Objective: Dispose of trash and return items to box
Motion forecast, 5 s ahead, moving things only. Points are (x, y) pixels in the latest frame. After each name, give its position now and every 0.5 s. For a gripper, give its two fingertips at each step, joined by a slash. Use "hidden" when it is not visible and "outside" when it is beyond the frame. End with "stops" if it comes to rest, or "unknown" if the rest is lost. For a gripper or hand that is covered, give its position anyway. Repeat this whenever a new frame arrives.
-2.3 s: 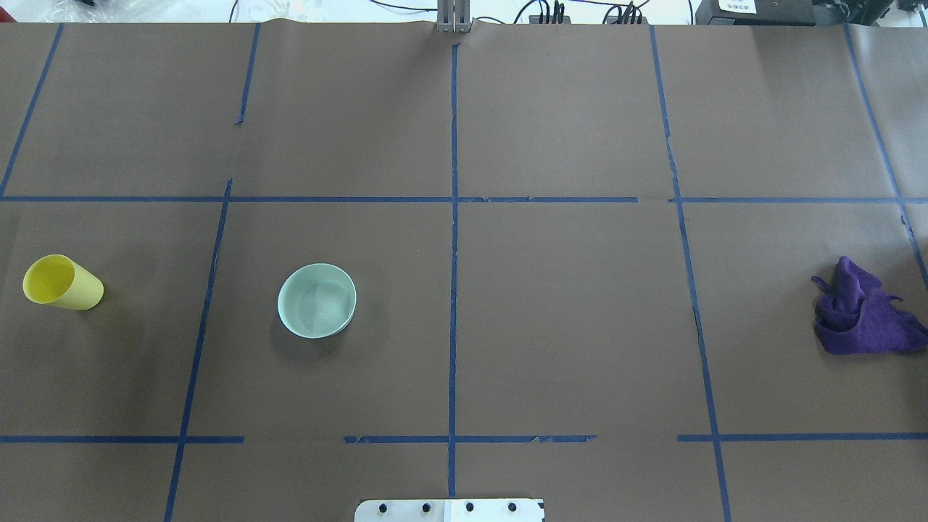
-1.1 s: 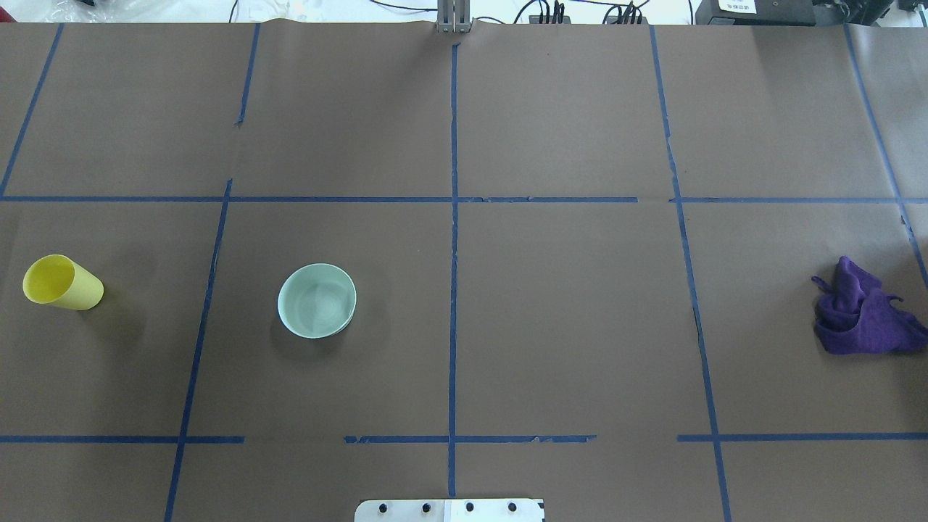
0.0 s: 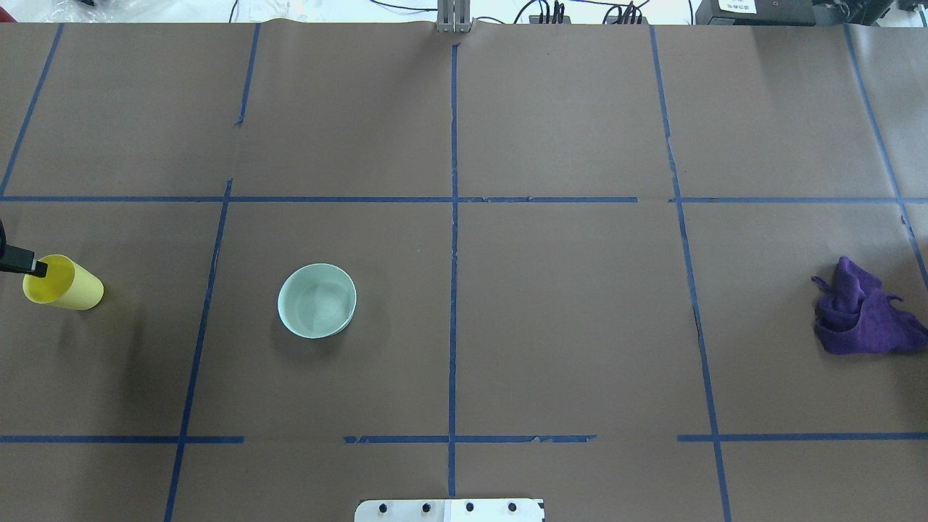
yellow plastic cup: (62, 283) (62, 283) (62, 282) (64, 270) (56, 253) (24, 182) hidden hidden hidden hidden hidden
purple cloth: (864, 313) (864, 313) (864, 313) (864, 313) (864, 313) (864, 313) (864, 313) (864, 313) (868, 315) (866, 312) (892, 257)
robot's left gripper: outside/(45, 272) (14, 285)/(62, 284) (39, 286)/(67, 285) (53, 280)/(54, 279) (40, 256)/(42, 256) (1, 191)/(3, 191) outside outside outside outside outside
robot's right gripper: outside outside outside outside outside (888, 242)/outside (838, 284)/(892, 286) (833, 302)/(887, 302) (849, 310)/(864, 310) (865, 302)/(870, 302) (912, 257)/(916, 257)

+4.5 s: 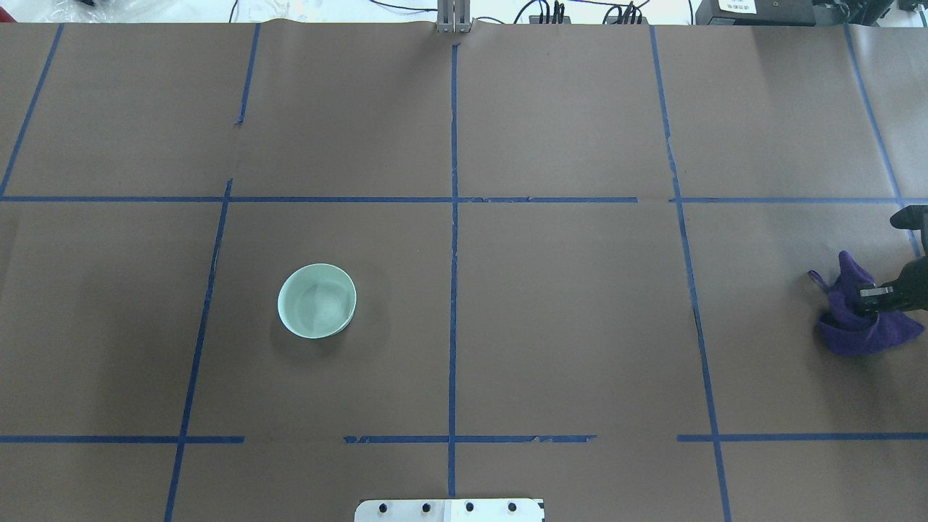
purple cloth: (866, 312) (893, 256) (919, 228) hidden hidden hidden hidden hidden hidden hidden hidden
robot's right gripper: (867, 300)/(871, 300) (914, 255)/(918, 256) outside outside outside outside outside outside outside outside outside

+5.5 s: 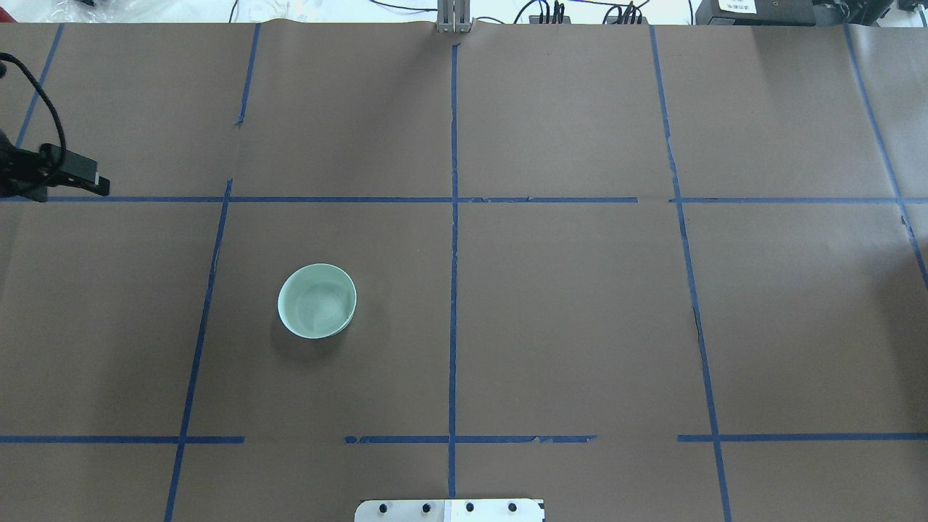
pale green bowl: (318, 300) (318, 300) (318, 300) (318, 300) (320, 301) (309, 284) (264, 230) (146, 208) (26, 187) hidden hidden
robot's left gripper: (47, 193)/(105, 188) (164, 263)/(217, 250) (242, 297)/(293, 280) (268, 317)/(315, 303) (286, 319)/(305, 314) (294, 310)/(296, 309) (239, 247)/(241, 246) (143, 203)/(146, 203) outside outside outside

